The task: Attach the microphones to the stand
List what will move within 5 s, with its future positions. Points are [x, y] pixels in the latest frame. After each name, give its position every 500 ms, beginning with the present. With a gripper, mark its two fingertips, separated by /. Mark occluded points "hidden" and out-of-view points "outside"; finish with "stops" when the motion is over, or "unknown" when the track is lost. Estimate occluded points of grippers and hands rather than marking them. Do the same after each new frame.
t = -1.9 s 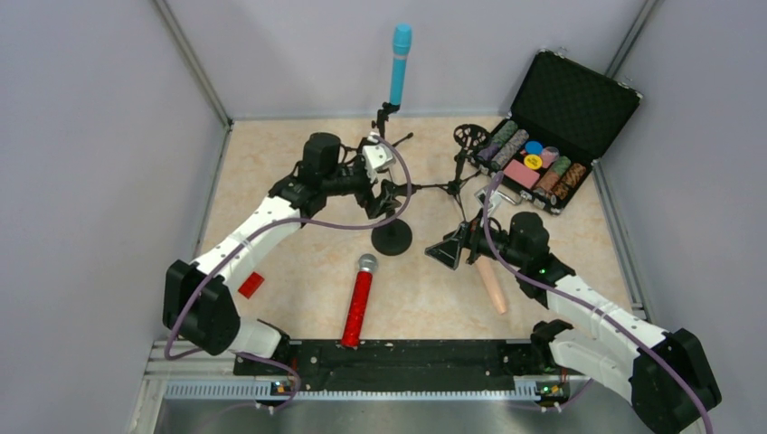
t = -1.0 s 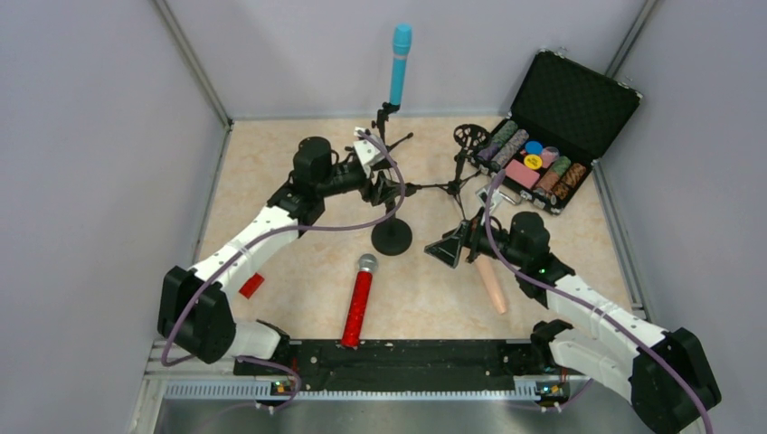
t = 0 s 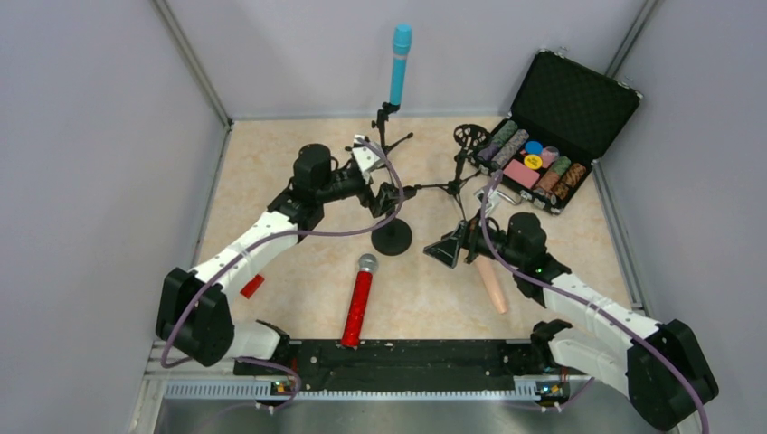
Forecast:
robot's left gripper: [391, 164]/[406, 196] [365, 144]/[389, 178] [351, 153]/[377, 186] [351, 216]/[374, 240] [336, 237]/[364, 243] [342, 251]/[370, 253] [335, 237]/[365, 233] [314, 219]/[347, 215] [314, 195]/[348, 198] [328, 143]/[364, 152] [336, 148]/[370, 161]
robot's right gripper: [425, 247]/[441, 237] [425, 248]/[441, 238] [424, 250]/[439, 240] [424, 250]/[439, 240] [425, 251]/[441, 243] [429, 255]/[448, 249] [437, 245]/[463, 240] [459, 241]/[493, 237] [459, 222]/[494, 219] [464, 176]/[491, 183] [454, 140]/[478, 151]

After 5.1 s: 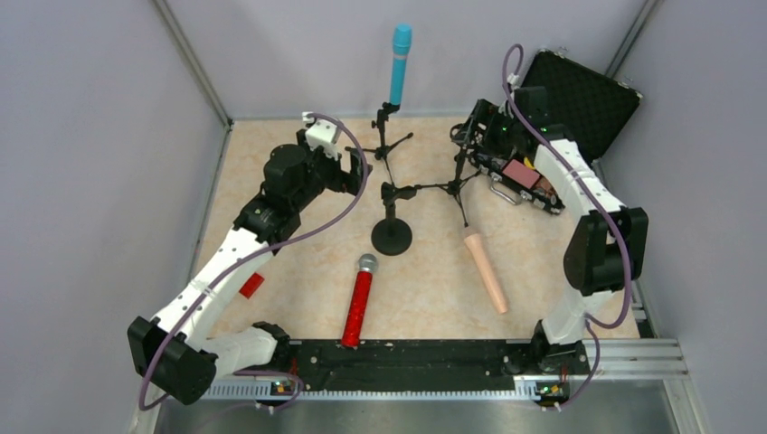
black round-base microphone stand: [392, 221] [392, 221] [392, 221] [395, 221] [397, 218] [386, 211] [352, 203] [317, 194] [306, 194] stops
black tripod stand with ring shock mount: [458, 170] [455, 170] [454, 169] [450, 170] [444, 169] [438, 172] [430, 175] [422, 179] [418, 177] [416, 180] [416, 186]
robot's left gripper: [337, 152]/[371, 166] [342, 162]/[374, 177] [378, 182]/[398, 203] [390, 184]/[404, 206] [395, 182]/[406, 195] [389, 174]/[400, 185] [342, 172]/[358, 180] [302, 177]/[320, 181] [285, 181]/[303, 182] [275, 177]/[312, 180] [266, 167]/[305, 169]
robot's right gripper: [452, 140]/[477, 151] [445, 154]/[462, 157] [450, 155]/[460, 156] [445, 156]/[455, 156] [442, 150]/[452, 150] [435, 153]/[444, 153] [423, 160]/[433, 159] [421, 157]/[430, 155] [418, 149]/[428, 147] [411, 156]/[422, 153] [409, 160]/[419, 158]

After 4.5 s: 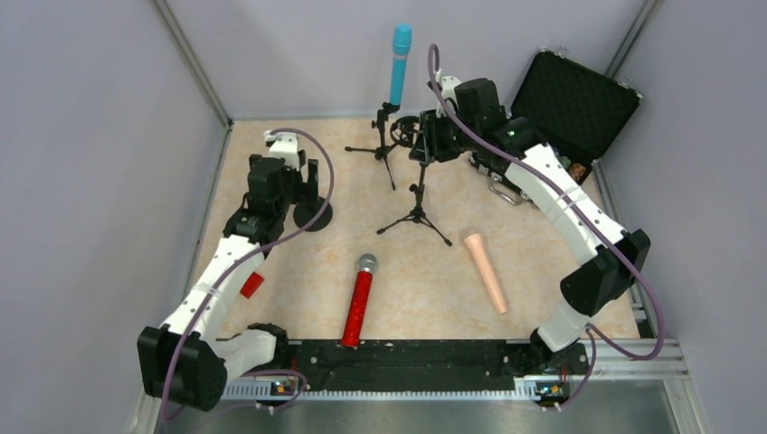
red glitter microphone: [360, 300] [360, 300] [360, 300] [360, 300] [360, 300] [360, 300] [360, 300] [360, 300] [358, 299] [358, 299] [369, 287]
black tripod stand with ring shock mount: [416, 180] [416, 187] [422, 205] stops
robot's left gripper: [275, 177]/[312, 180] [264, 166]/[303, 168] [282, 160]/[320, 167] [313, 185]/[343, 191] [327, 211]/[354, 212] [338, 244]/[365, 244] [346, 281]/[376, 282] [338, 307]/[371, 309] [335, 320]/[366, 325] [346, 324]/[361, 326] [357, 320]/[371, 323]
robot's right gripper: [411, 156]/[422, 153] [410, 168]/[421, 166] [413, 198]/[433, 192] [408, 198]/[435, 191] [427, 180]/[452, 177] [428, 180]/[452, 178] [428, 183]/[452, 182] [428, 187]/[452, 186] stops

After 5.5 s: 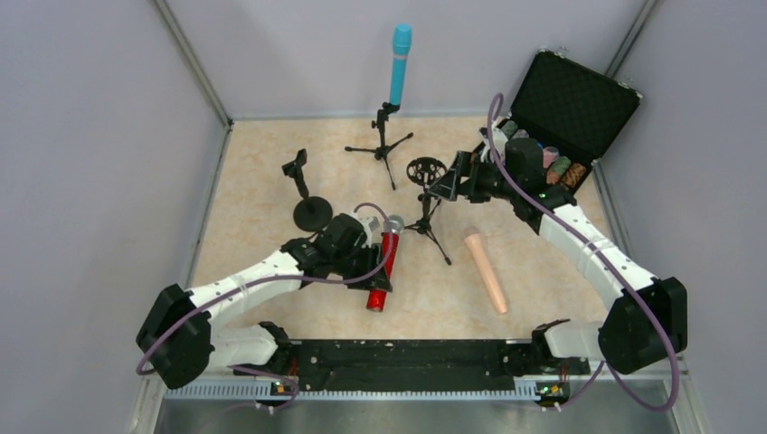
red glitter microphone: [385, 263] [391, 223] [389, 190] [384, 175] [386, 183] [392, 192] [392, 195] [392, 198] [404, 192] [413, 188] [417, 186]
robot's left gripper: [378, 288]/[391, 288] [391, 254]/[399, 252] [395, 222]/[400, 224] [398, 207]/[399, 212] [398, 215]/[398, 221] [400, 224]/[401, 228] [400, 225]/[402, 229] [401, 227]/[406, 232] [389, 225]/[400, 227] [360, 214]/[380, 217] [361, 221]/[381, 220]
robot's right gripper: [430, 188]/[453, 189] [430, 189]/[453, 189] [425, 185]/[444, 183] [410, 188]/[419, 177] [407, 185]/[406, 171] [383, 181]/[381, 173] [374, 180]/[372, 178] [374, 184]/[373, 182] [386, 178]/[390, 176] [405, 174]/[413, 170] [410, 175]/[418, 171]

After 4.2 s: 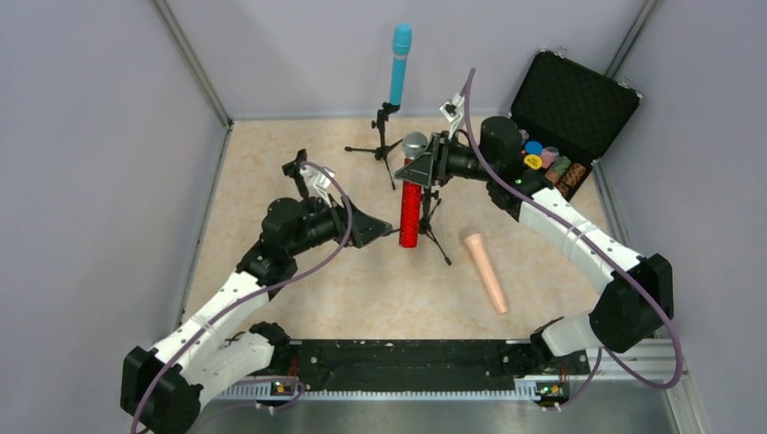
red glitter microphone: [411, 189] [415, 187] [418, 185] [422, 183] [421, 183] [436, 159] [442, 131] [438, 121] [433, 116] [430, 116] [428, 121]
robot's left gripper: [374, 221]/[391, 224] [358, 216]/[378, 218] [362, 221]/[382, 221] [376, 206]/[393, 212] [393, 203]/[409, 215] [373, 203]/[397, 206] [374, 221]/[398, 220] [374, 223]/[398, 223] [376, 225]/[401, 225] stops
robot's right gripper: [396, 174]/[402, 171] [410, 174]/[418, 171] [409, 171]/[417, 168] [409, 168]/[416, 164] [408, 168]/[416, 164] [427, 138]/[434, 136] [433, 113]/[442, 111] [428, 95]/[438, 93] [422, 98]/[433, 93] [415, 101]/[427, 94] [414, 110]/[425, 104]

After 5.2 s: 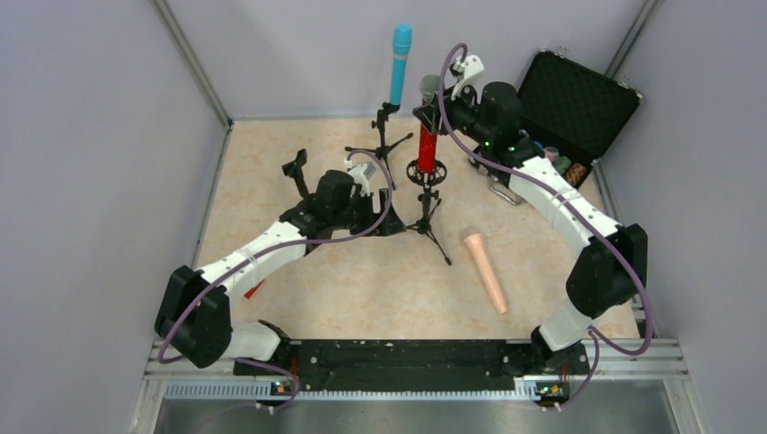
red glitter microphone: [428, 123] [428, 125] [428, 130] [427, 144] [426, 156] [425, 168] [425, 172] stops
robot's left gripper: [381, 228]/[405, 228] [384, 227]/[407, 226] [385, 227]/[408, 226] [386, 228]/[409, 227] [386, 228]/[409, 227] [386, 228]/[409, 226] [385, 227]/[408, 226] [377, 225]/[401, 223] [370, 212]/[394, 211] [355, 191]/[381, 191] [342, 186]/[369, 183]
robot's right gripper: [414, 110]/[425, 104] [412, 112]/[423, 106] [412, 115]/[423, 108] [413, 138]/[423, 132] [412, 147]/[422, 141] [411, 163]/[420, 156] [407, 168]/[425, 156] [409, 164]/[432, 151] [431, 180]/[454, 170] [442, 186]/[466, 183] [452, 193]/[477, 192]

